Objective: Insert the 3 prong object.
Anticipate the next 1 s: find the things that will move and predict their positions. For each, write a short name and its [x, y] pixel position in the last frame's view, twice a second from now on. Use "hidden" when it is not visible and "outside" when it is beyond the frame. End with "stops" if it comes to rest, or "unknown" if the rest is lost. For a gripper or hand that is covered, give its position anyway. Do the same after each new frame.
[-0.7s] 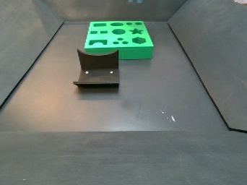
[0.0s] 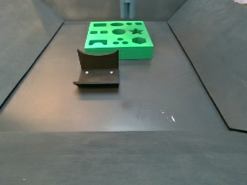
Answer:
blue three-prong peg: [128, 8] [124, 14] [120, 19]

